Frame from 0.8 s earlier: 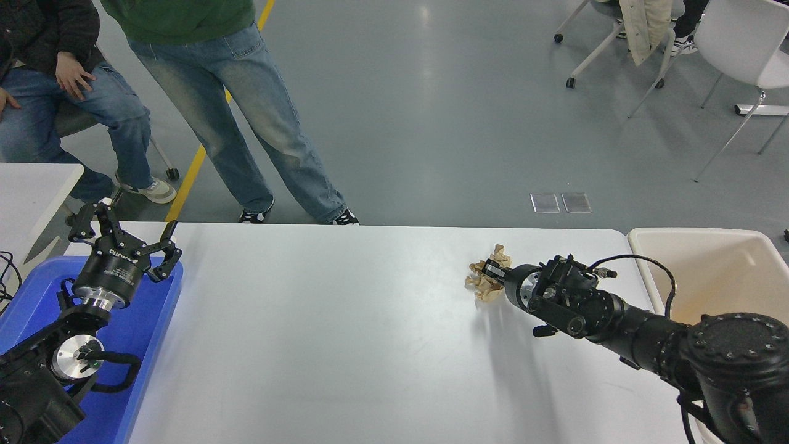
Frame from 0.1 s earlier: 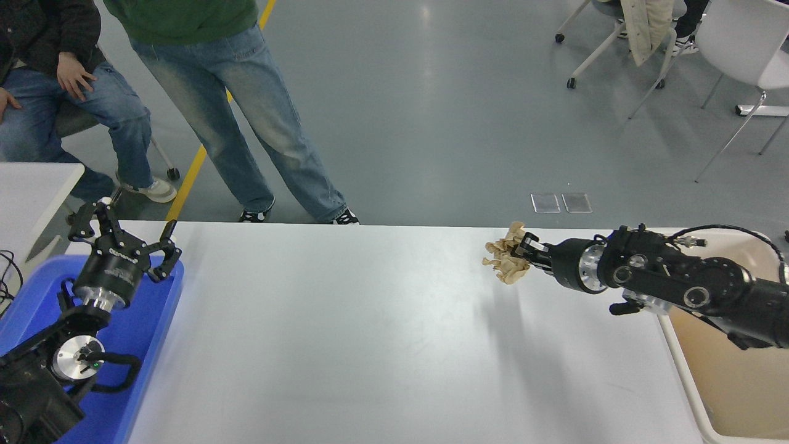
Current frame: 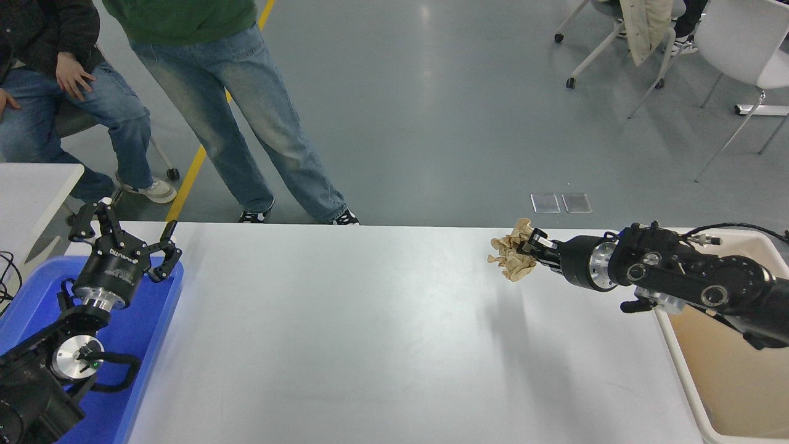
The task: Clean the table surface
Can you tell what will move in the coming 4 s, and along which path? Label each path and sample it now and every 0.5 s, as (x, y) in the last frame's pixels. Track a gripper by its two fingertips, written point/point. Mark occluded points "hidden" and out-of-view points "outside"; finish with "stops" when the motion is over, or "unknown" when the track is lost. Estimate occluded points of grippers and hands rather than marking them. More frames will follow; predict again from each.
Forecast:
crumpled brown paper: (514, 249) (589, 218) (705, 220) (768, 272) (761, 310) (747, 322) hidden hidden hidden
robot's right gripper: (523, 245)/(523, 245) (597, 213)/(597, 213) (740, 207)/(740, 207) outside (777, 315)/(777, 315) (761, 299)/(786, 346) (770, 291)/(779, 340) (702, 253)/(671, 292) (647, 180)/(602, 211)

